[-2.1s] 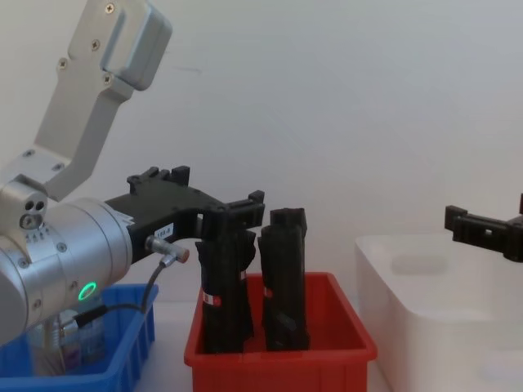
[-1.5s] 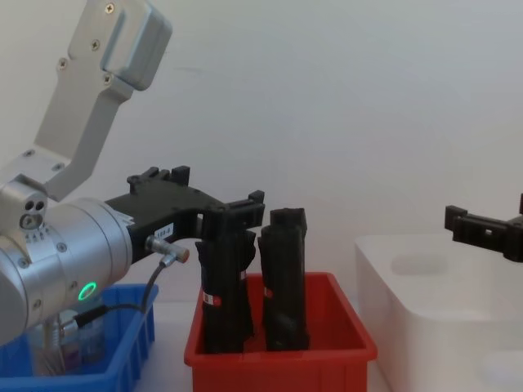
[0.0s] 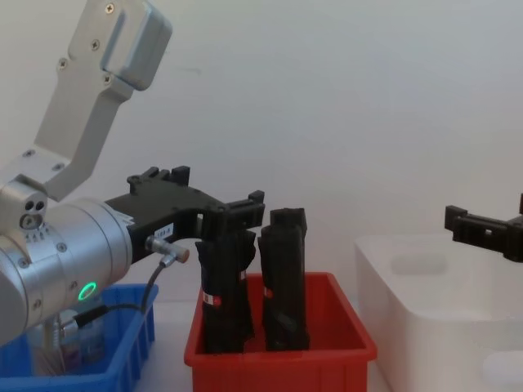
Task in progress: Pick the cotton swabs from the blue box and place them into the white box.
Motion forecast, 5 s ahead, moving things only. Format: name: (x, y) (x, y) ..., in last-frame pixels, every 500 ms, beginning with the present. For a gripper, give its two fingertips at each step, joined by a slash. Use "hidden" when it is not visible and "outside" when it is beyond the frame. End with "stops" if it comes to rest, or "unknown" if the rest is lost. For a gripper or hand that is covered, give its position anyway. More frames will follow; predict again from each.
right gripper: (452, 218)/(521, 204) (407, 224)/(476, 203) (361, 230)/(429, 204) (312, 241)/(379, 216) (279, 251)/(343, 228) (268, 260)/(326, 239) (257, 269)/(309, 251) (250, 269)/(299, 251) (253, 268)/(297, 252) (255, 261)/(299, 247) (258, 254)/(301, 242)

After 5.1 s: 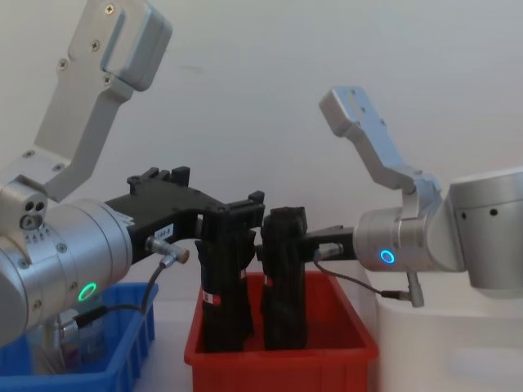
black roll of garbage bags: (284, 282) (286, 211) (331, 128) (387, 184) (442, 240) (498, 296) stops
left gripper: (257, 204)/(182, 176) (257, 204)/(182, 176) (257, 204)/(182, 176) (245, 204)/(170, 177) (232, 205)/(158, 177) (220, 205)/(145, 178) (136, 228)/(60, 204) (108, 268)/(34, 248) (100, 295)/(31, 277) (95, 309)/(28, 289) (102, 323)/(35, 305)
right gripper: (259, 252)/(302, 241) (270, 176)/(315, 171) (315, 92)/(362, 90) (349, 134)/(403, 127) (384, 177)/(443, 164) (418, 219)/(484, 202) (424, 229)/(488, 211) (426, 231)/(490, 214) stops

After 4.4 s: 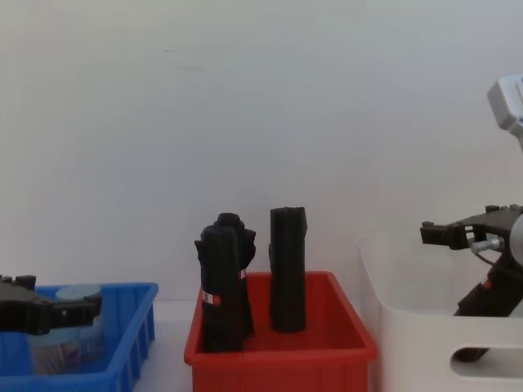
cotton swab jar with blue lid: (56, 349) (56, 349) (56, 349) (56, 349) (56, 349) (56, 349) (56, 349) (56, 349) (56, 349) (52, 347) (53, 338)
left gripper: (94, 306)/(27, 286) (100, 320)/(34, 302) (103, 329)/(37, 312) (93, 320)/(27, 302) (85, 328)/(21, 311) (78, 334)/(15, 319) (80, 337)/(17, 323) (83, 339)/(22, 324) (84, 336)/(29, 323) (80, 335)/(26, 323) (81, 325)/(26, 313)

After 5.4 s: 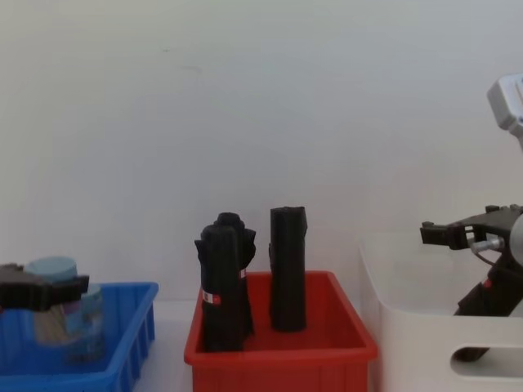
cotton swab jar with blue lid: (55, 301) (73, 207) (105, 121) (136, 77) (173, 79) (214, 94) (245, 107) (260, 119) (265, 126) (268, 129) (270, 132)
left gripper: (83, 285)/(28, 274) (99, 192)/(41, 181) (127, 104)/(69, 97) (155, 57)/(96, 54) (190, 59)/(133, 58) (229, 73)/(174, 74) (260, 86)/(207, 87) (276, 97)/(225, 98) (282, 106)/(231, 105) (287, 110)/(235, 109) (289, 112)/(237, 111)
right gripper: (427, 233)/(491, 215) (424, 229)/(489, 212) (397, 200)/(459, 184) (370, 187)/(430, 169) (338, 188)/(395, 167) (306, 190)/(361, 165) (288, 185)/(342, 151) (275, 179)/(328, 139) (270, 178)/(324, 136) (263, 182)/(317, 141) (254, 181)/(307, 143)

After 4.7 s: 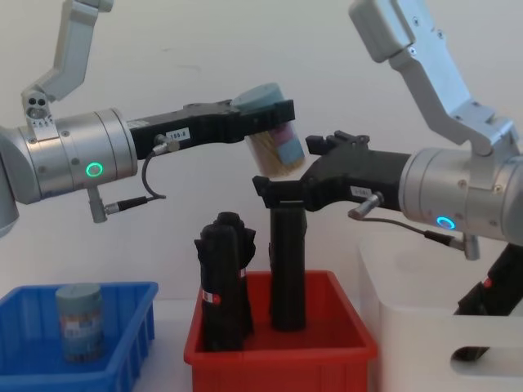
cotton swab jar with blue lid: (270, 130) (270, 133) (270, 135) (269, 136) (272, 137) (293, 144) (350, 156) (407, 168) (447, 180) (420, 216) (401, 314)
left gripper: (288, 110)/(236, 109) (290, 113)/(237, 112) (290, 115)/(238, 114) (291, 116)/(239, 113) (294, 118)/(244, 111) (296, 118)/(250, 109) stops
right gripper: (259, 185)/(313, 145) (250, 179)/(303, 142) (246, 172)/(296, 140) (248, 167)/(294, 142) (250, 168)/(296, 143) (273, 173)/(318, 149) (326, 181)/(371, 165) (379, 189)/(425, 181) (417, 192)/(464, 191) (394, 178)/(447, 179) (382, 172)/(436, 175)

